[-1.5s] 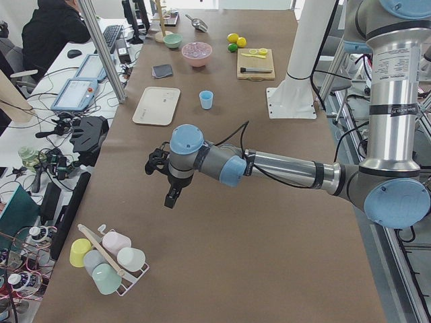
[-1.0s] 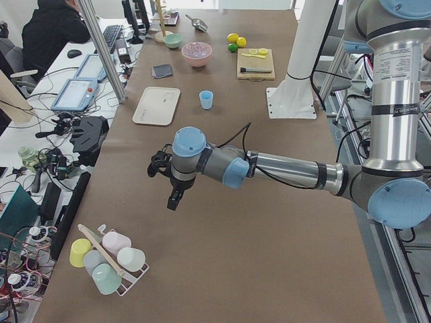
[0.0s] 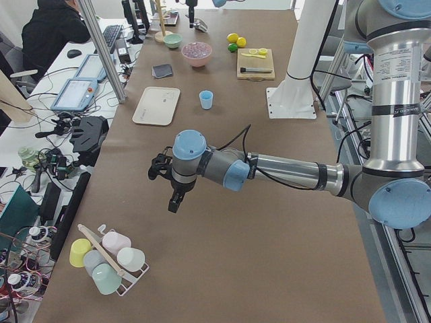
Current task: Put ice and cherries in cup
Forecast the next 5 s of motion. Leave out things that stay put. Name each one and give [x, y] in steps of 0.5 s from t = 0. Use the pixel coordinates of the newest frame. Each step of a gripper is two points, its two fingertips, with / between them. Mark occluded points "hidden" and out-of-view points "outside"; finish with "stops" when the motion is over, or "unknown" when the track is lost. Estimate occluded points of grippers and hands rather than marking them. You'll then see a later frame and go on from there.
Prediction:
right gripper: [191, 28]/[191, 26] [192, 40]/[192, 37] [192, 51]/[192, 48] [193, 56]/[193, 53] [195, 56]/[195, 54] [196, 57]/[196, 54] [196, 57]/[197, 55] [196, 56]/[197, 55] [196, 56]/[197, 55] [197, 56]/[197, 54] [195, 53]/[195, 51]

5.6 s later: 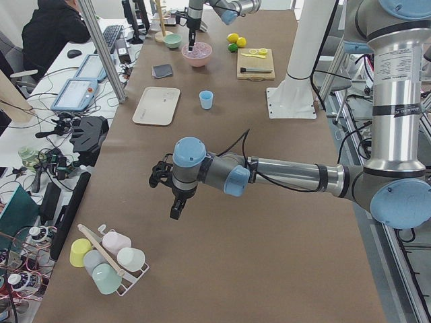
clear ice cube: [191, 50] [195, 70] [199, 90] [201, 94] [203, 94] [205, 94] hidden hidden hidden hidden hidden
right gripper: [191, 51]/[191, 50] [195, 71]/[195, 70] [199, 91]/[199, 89] [201, 94]/[201, 92] [203, 94]/[203, 92] [205, 94]/[205, 91] [197, 77]/[197, 74] [192, 64]/[193, 61] [195, 59]/[195, 56] [197, 54]/[198, 50] [199, 54]/[200, 51]

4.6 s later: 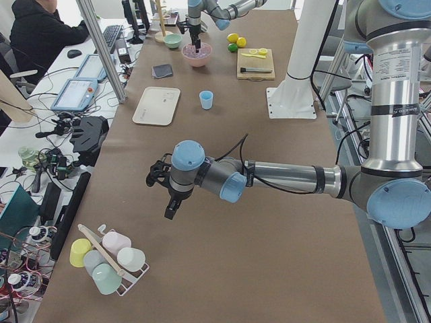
clear ice cube: [203, 55] [203, 55] [203, 55] [203, 55] [203, 55] [203, 55] [203, 55] [200, 56] [201, 65] [203, 77] [205, 89]
left gripper: [168, 219]/[170, 213] [167, 218]/[168, 212] [167, 218]/[168, 212] [167, 219]/[169, 213] [168, 220]/[169, 214] [168, 221]/[170, 215] [169, 221]/[170, 215] [169, 222]/[170, 216] [168, 223]/[169, 217] [166, 225]/[168, 219] [165, 227]/[166, 221]
right gripper: [197, 52]/[199, 49] [199, 55]/[201, 51] [201, 56]/[202, 53] [202, 57]/[203, 54] [203, 57]/[204, 54] [203, 56]/[204, 54] [203, 55]/[203, 53] [200, 57]/[201, 55] [201, 65]/[201, 63] [203, 77]/[203, 75] [205, 89]/[205, 86]

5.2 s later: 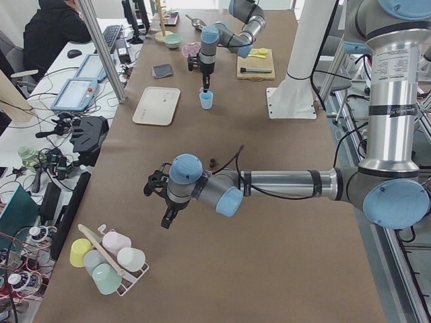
right gripper: [205, 93]/[206, 90] [201, 84]/[202, 82] [194, 59]/[197, 55] [191, 52]/[194, 49] [188, 51]/[191, 48] [186, 49]/[189, 47] [191, 51]/[194, 49] stops

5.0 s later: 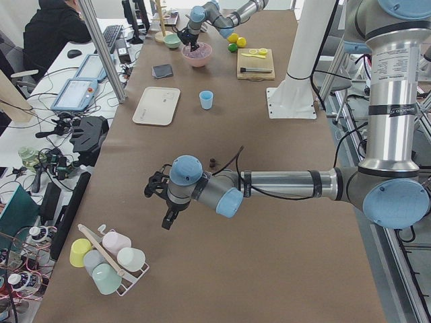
left gripper: [166, 229]/[167, 223] [166, 229]/[167, 223] [166, 230]/[167, 224] [166, 231]/[167, 225] [165, 234]/[167, 228] [165, 238]/[166, 231] [166, 239]/[167, 232] [167, 240]/[168, 233] stops

